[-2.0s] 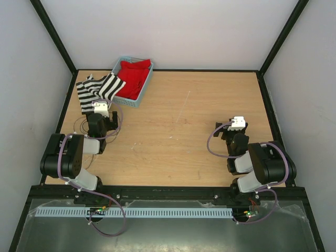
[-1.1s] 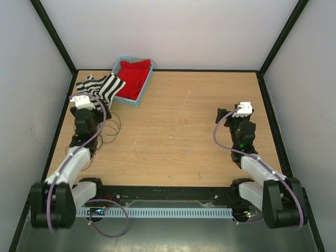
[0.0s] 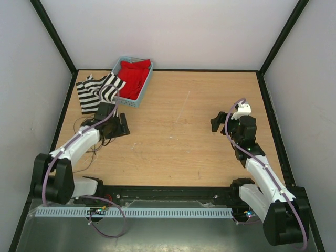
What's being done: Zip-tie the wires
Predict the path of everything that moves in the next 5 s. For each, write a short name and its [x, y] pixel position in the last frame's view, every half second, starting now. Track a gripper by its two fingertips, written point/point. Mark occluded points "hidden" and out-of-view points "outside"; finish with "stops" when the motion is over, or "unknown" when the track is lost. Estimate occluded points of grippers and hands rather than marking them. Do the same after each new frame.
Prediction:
white wire: [103, 141] [103, 141] [103, 141] [103, 141] [102, 140] [102, 134] [105, 133] [107, 132] [109, 128] [113, 123] [132, 102]
black wire: [96, 137] [96, 137] [96, 137] [96, 137] [96, 137] [97, 138] [99, 138] [100, 138] [103, 139] [107, 140] [117, 134]
tangled grey wires: [93, 141] [93, 141] [93, 141] [93, 141] [93, 141] [94, 141] [95, 141] [96, 141] [95, 141] [95, 141] [103, 135]
robot's left gripper: [117, 135]/[129, 132] [114, 127]/[124, 127] [117, 129]/[125, 129] [121, 130]/[124, 130] [121, 125]/[122, 125] [124, 94]/[124, 94] [135, 93]/[136, 93] [137, 94]/[138, 94] [135, 83]/[136, 83] [132, 78]/[132, 78] [95, 76]/[95, 76]
robot's right gripper: [212, 120]/[227, 121] [210, 120]/[226, 120] [210, 119]/[226, 119] [210, 119]/[226, 120] [210, 119]/[225, 120] [200, 119]/[213, 114] [168, 124]/[179, 111] [124, 122]/[133, 105] [116, 129]/[122, 119] [115, 122]/[115, 122] [133, 68]/[133, 68]

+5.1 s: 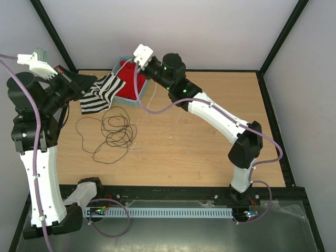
white wire: [135, 97] [145, 90] [171, 74] [193, 93] [197, 129] [198, 141] [205, 145] [210, 145] [210, 146] [209, 146] [204, 145]
robot's left gripper: [95, 77]/[95, 77] [99, 78]/[99, 78] [102, 71]/[102, 71] [133, 97]/[133, 97] [138, 119]/[138, 119] [136, 115]/[141, 113] [164, 119]/[173, 119] [191, 119]/[201, 120] [198, 121]/[208, 123] [204, 121]/[205, 122] [188, 116]/[188, 116]
robot's right gripper: [135, 59]/[135, 59] [173, 44]/[173, 44] [198, 18]/[198, 18] [221, 90]/[221, 90] [213, 120]/[221, 107] [191, 129]/[201, 110] [206, 107]/[224, 100] [229, 108]/[248, 111] [229, 106]/[247, 109] [229, 107]/[247, 109] [226, 113]/[244, 116]

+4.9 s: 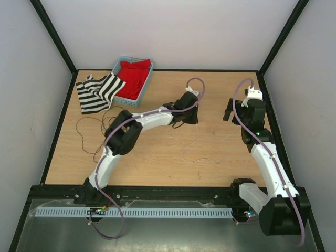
white wire: [207, 146] [198, 145] [190, 152] [188, 152] [185, 152] [187, 142] [202, 144] [195, 147] [189, 151] [186, 154] [186, 154]
robot's left gripper: [196, 121]/[196, 121] [164, 119]/[165, 119] [146, 132]/[146, 132] [141, 136]/[141, 136] [131, 144]/[131, 144] [112, 147]/[112, 147] [107, 153]/[107, 152] [116, 156]/[116, 156] [117, 157]/[117, 157] [109, 158]/[120, 149] [106, 131]/[120, 122]
robot's right gripper: [226, 110]/[244, 113] [231, 113]/[248, 119] [244, 121]/[259, 131] [247, 121]/[260, 130] [254, 122]/[254, 123] [281, 116]/[281, 116] [301, 112]/[301, 112] [284, 125]/[284, 125] [272, 110]/[287, 117] [232, 103]/[248, 109] [212, 117]/[226, 120]

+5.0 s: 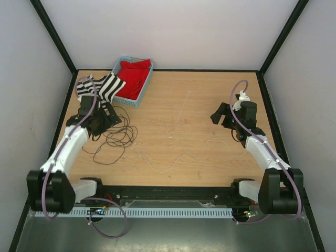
black wire: [120, 133] [120, 133] [120, 133] [120, 133] [114, 117] [106, 97] [100, 77] [121, 55] [119, 44] [142, 47] [164, 70]
robot's left gripper: [106, 130]/[120, 121] [122, 119]/[134, 116] [125, 121]/[129, 120] [126, 122]/[127, 121] [125, 121]/[125, 121] [93, 75]/[93, 75] [88, 28]/[88, 28] [109, 3]/[109, 3] outside [132, 10]/[132, 10] [163, 30]/[163, 30]
robot's right gripper: [211, 116]/[225, 119] [210, 115]/[224, 117] [210, 114]/[224, 116] [211, 114]/[225, 116] [212, 114]/[226, 116] [210, 112]/[224, 114] [208, 110]/[220, 111] [195, 109]/[206, 106] [187, 111]/[196, 106] [178, 110]/[186, 107] [179, 108]/[185, 114]

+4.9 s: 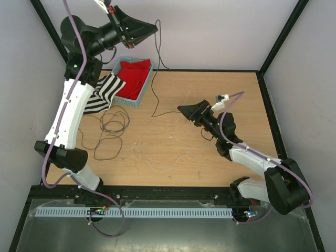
black wire: [160, 71] [178, 69] [185, 76] [176, 88] [176, 117] [181, 134] [180, 142] [179, 145] [179, 147] [180, 149] [178, 150]
robot's left gripper: [157, 27]/[157, 27] [177, 37]/[177, 37] [185, 41]/[185, 41] [169, 51]/[169, 51] [152, 97]/[152, 97] [147, 122]/[147, 122] [136, 142]/[136, 142] [131, 141]/[131, 141] [133, 141]/[133, 141] [135, 144]/[135, 144] [135, 148]/[135, 148]
robot's right gripper: [178, 107]/[185, 112] [177, 106]/[182, 115] [175, 101]/[177, 109] [192, 104]/[192, 104] [204, 98]/[204, 98] [233, 101]/[233, 101] [248, 114]/[248, 114] [252, 120]/[252, 120] [249, 126]/[249, 126] [247, 129]/[247, 129] [245, 132]/[245, 132]

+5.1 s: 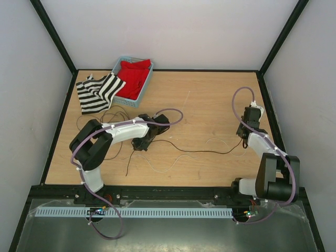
robot's left gripper: [135, 149]/[136, 149] [135, 149]/[136, 150] [135, 150]/[136, 150] [134, 149]/[136, 150] [130, 139]/[142, 146] [119, 123]/[138, 129] [101, 120]/[118, 117] [100, 130]/[113, 125] [96, 138]/[105, 133] [102, 137]/[103, 136] [92, 102]/[92, 102]
robot's right gripper: [244, 132]/[244, 132] [240, 133]/[241, 134] [236, 130]/[245, 133] [233, 125]/[249, 130] [232, 121]/[248, 126] [230, 119]/[246, 124] [229, 117]/[245, 122] [225, 119]/[241, 123] [223, 119]/[238, 123] stops

